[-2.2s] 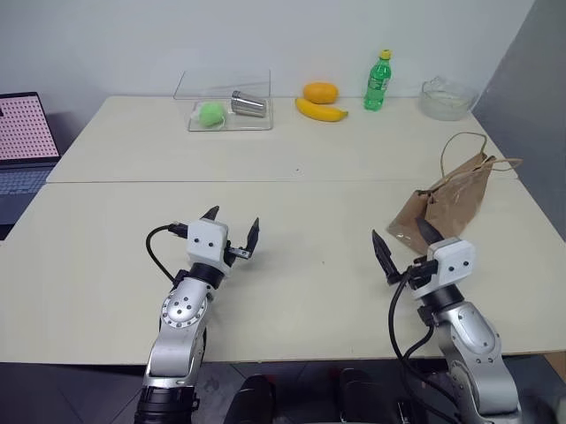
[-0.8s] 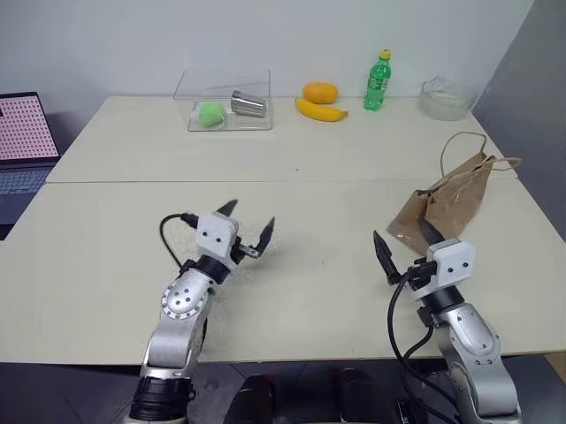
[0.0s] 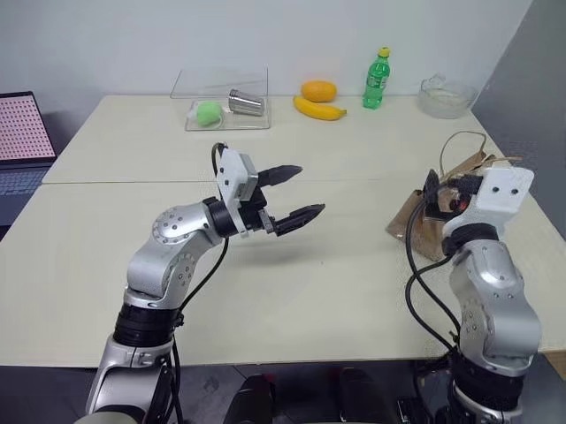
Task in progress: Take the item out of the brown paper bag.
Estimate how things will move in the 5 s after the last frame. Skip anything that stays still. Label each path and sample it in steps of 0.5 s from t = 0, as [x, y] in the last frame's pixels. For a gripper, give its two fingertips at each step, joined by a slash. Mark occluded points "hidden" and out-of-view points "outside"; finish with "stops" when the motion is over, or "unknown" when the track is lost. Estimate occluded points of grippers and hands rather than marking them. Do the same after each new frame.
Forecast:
brown paper bag: [447, 203] [445, 204] [442, 205] [423, 199] [379, 193] [335, 197] [310, 184] [286, 170] [282, 165] [286, 167] [288, 174]
left gripper: [302, 169]/[325, 206] [303, 168]/[322, 206] [301, 161]/[319, 200] [296, 158]/[314, 196] [280, 171]/[297, 205] [259, 194]/[277, 224] [243, 197]/[264, 224] [227, 199]/[251, 224] [204, 189]/[235, 209] [204, 189]/[238, 208] [215, 186]/[248, 208]
right gripper: [432, 169]/[478, 168] [437, 158]/[469, 156] [447, 145]/[463, 144] [432, 127]/[437, 125] [373, 124]/[373, 120] [318, 141]/[319, 138] [297, 126]/[298, 123] [276, 112]/[277, 108] [265, 105]/[266, 101] [267, 108]/[269, 104] [280, 125]/[285, 108]

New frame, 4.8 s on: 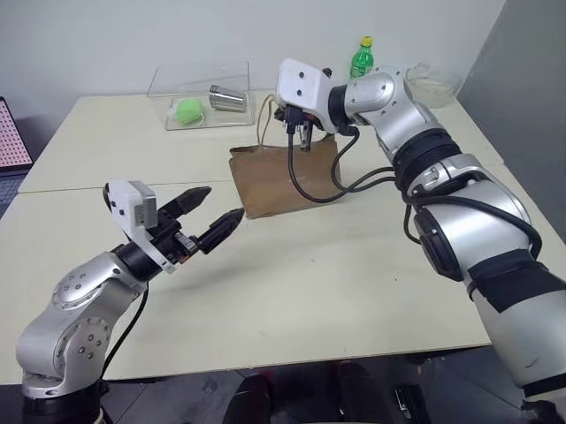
brown paper bag: [286, 172] [293, 177] [293, 177] [302, 177] [302, 178] [303, 183] [315, 221] [314, 221] [321, 222] stops
left gripper: [211, 188]/[245, 209] [221, 183]/[253, 207] [233, 175]/[264, 200] [231, 132]/[248, 142] [247, 117]/[250, 121] [274, 167]/[276, 170] [277, 216]/[279, 220] [291, 250]/[283, 280] [322, 258]/[314, 287] [351, 261]/[344, 278] [352, 257]/[350, 260]
right gripper: [273, 116]/[275, 111] [291, 139]/[301, 104] [329, 153]/[340, 115] [331, 210]/[358, 172] [328, 227]/[368, 199] [337, 243]/[375, 217] [339, 253]/[373, 226] [346, 284]/[376, 252] [352, 309]/[381, 276] [348, 317]/[378, 283] [327, 315]/[356, 281]

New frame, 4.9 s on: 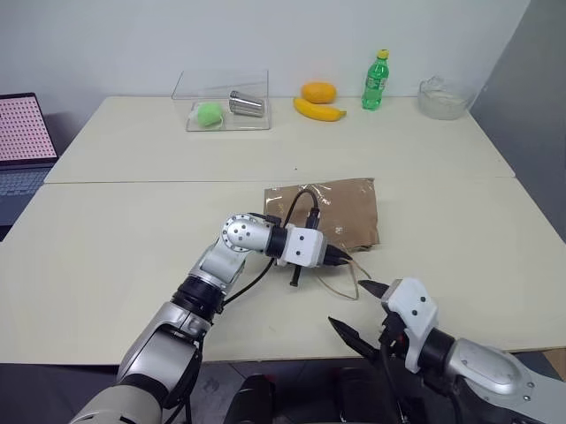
brown paper bag: [321, 222] [321, 222] [322, 219] [322, 208] [323, 207] [325, 211] [323, 212] [322, 212] [320, 210] [320, 206] [317, 198]
red ketchup bottle: hidden hidden hidden [313, 208] [314, 208] [315, 211] [314, 212] [313, 213] [311, 212] [310, 208] [300, 202]
left gripper: [352, 258]/[350, 261] [351, 251]/[350, 254] [350, 221]/[349, 225] [347, 152]/[347, 155] [341, 139]/[341, 142] [345, 145]/[345, 149] [346, 147]/[346, 150] [344, 143]/[344, 146] [342, 139]/[342, 143] [339, 136]/[339, 139] [332, 126]/[333, 130]
right gripper: [328, 317]/[358, 282] [320, 306]/[349, 276] [327, 294]/[336, 286] [325, 294]/[330, 290] [317, 286]/[331, 272] [327, 294]/[343, 262] [321, 272]/[336, 233] [308, 242]/[317, 207] [298, 224]/[304, 194] [298, 222]/[302, 193] [289, 224]/[291, 176]

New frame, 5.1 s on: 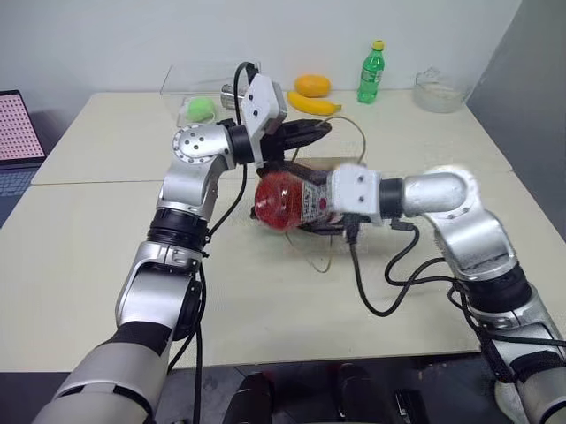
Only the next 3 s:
brown paper bag: [317, 196] [319, 191] [311, 190] [312, 190] [312, 188] [310, 179] [307, 168]
red ketchup bottle: [298, 201] [394, 75] [435, 204] [433, 217] stops
left gripper: [331, 125]/[332, 128] [328, 130]/[329, 133] [332, 132]/[333, 135] [333, 132]/[333, 135] [324, 130]/[325, 137] [292, 105]/[307, 137] [263, 96]/[285, 128]
right gripper: [287, 224]/[289, 173] [371, 119]/[398, 69] [426, 221]/[437, 190] [428, 237]/[440, 200] [368, 231]/[404, 197] [353, 211]/[393, 181] [356, 202]/[397, 172]

